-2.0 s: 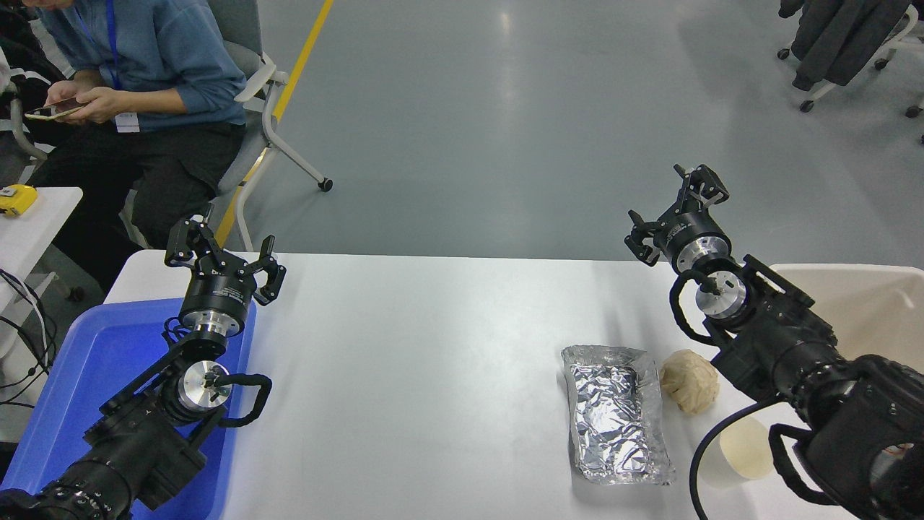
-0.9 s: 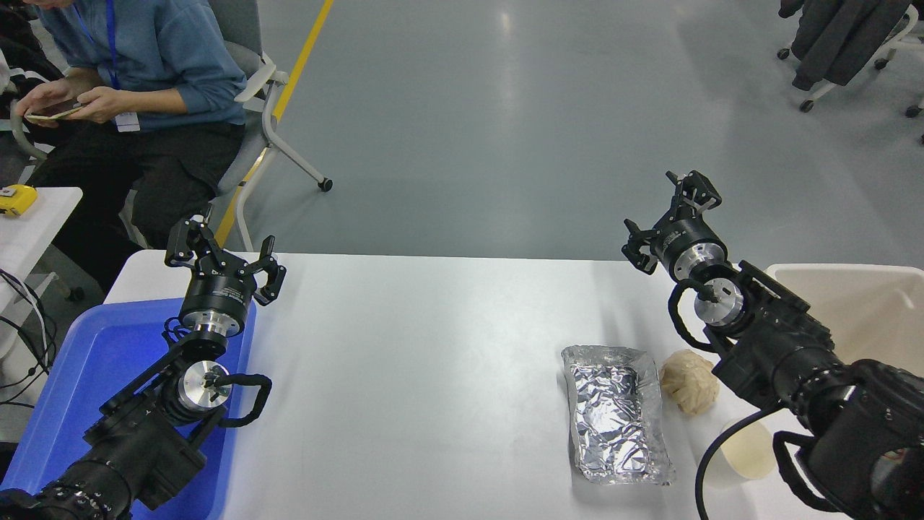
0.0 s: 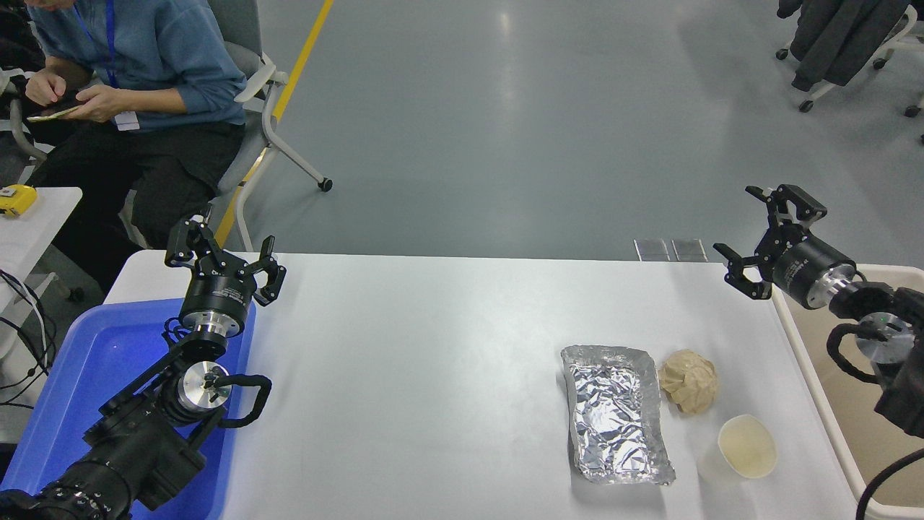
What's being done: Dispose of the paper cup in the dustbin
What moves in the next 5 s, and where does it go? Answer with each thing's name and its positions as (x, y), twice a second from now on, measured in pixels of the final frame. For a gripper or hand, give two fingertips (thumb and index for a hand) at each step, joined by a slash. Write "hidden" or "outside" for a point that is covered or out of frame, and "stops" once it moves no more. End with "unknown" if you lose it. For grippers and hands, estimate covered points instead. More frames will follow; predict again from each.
white paper cup: (739, 452) (739, 452) (739, 452) (739, 452) (739, 452) (739, 452) (739, 452) (740, 455) (746, 459) (765, 455) (806, 405)
human hand on the left: (59, 91)/(51, 103) (65, 94)/(58, 104) (56, 92)/(52, 103) (62, 95)/(62, 105) (68, 92)/(68, 103) (65, 92)/(64, 103) (57, 91)/(54, 103) (53, 140)/(40, 150) (53, 176)/(31, 185) stops
robot's right gripper: (749, 186)/(718, 237) (775, 211)/(760, 269) (722, 257)/(742, 298) (736, 353)/(777, 360) (759, 426)/(803, 416) (760, 441)/(804, 428) (742, 447)/(786, 435) (733, 443)/(762, 435) (746, 452)/(746, 452) (765, 454)/(765, 454) (796, 407)/(796, 407)

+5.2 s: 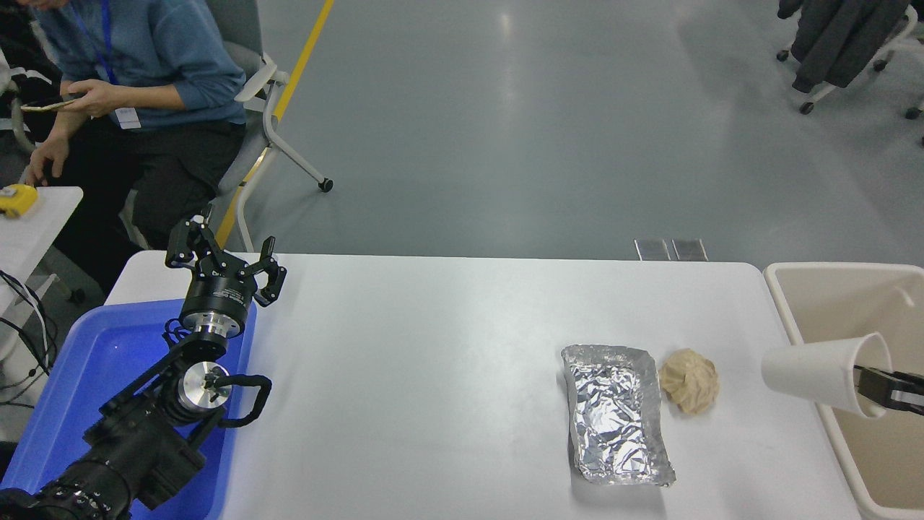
white paper cup: (827, 373) (912, 207) hidden hidden hidden hidden (910, 353) (895, 373) hidden hidden hidden
human hand on the left: (56, 173)/(42, 183) (63, 80)/(72, 98) (61, 77)/(68, 94) (64, 152)/(61, 164) (88, 174)/(85, 185) (117, 176)/(118, 188) stops
human hand on the right: (66, 88)/(59, 108) (76, 92)/(65, 113) (78, 91)/(65, 112) (63, 92)/(51, 112) (34, 89)/(27, 109) (2, 84)/(0, 104) stops
robot's right gripper: (824, 369)/(824, 369) outside outside outside outside outside outside (907, 384)/(901, 396) outside/(896, 431) outside (922, 206)/(886, 264)

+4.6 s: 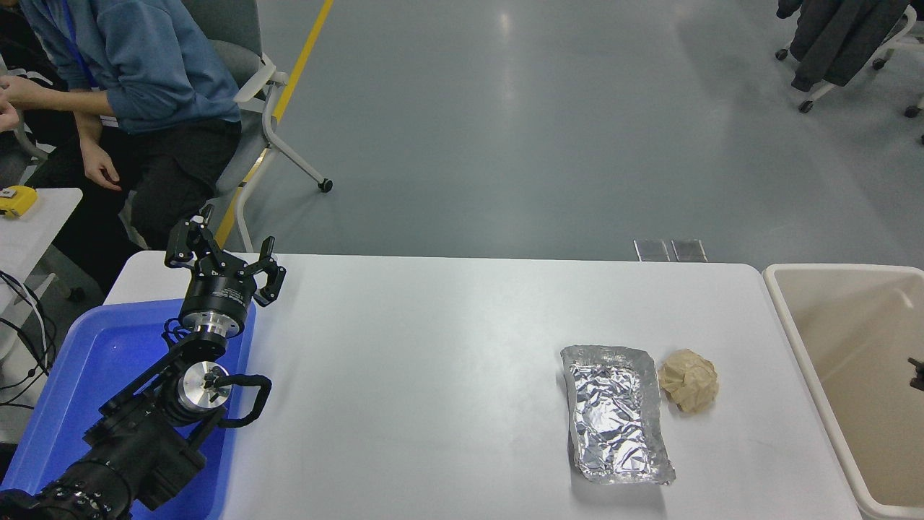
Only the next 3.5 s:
human hand on the right: (1, 81)/(0, 100) (1, 85)/(0, 108) (1, 88)/(0, 107) (1, 90)/(0, 105) (1, 91)/(0, 107) (1, 101)/(0, 118) (6, 83)/(0, 102) (10, 61)/(0, 81)
robot's right gripper: outside/(921, 346) (902, 186)/(865, 245) (788, 167)/(770, 225) (729, 212)/(730, 262) (742, 207)/(724, 259) (737, 174)/(703, 224) (713, 176)/(678, 226) (693, 177)/(656, 225)

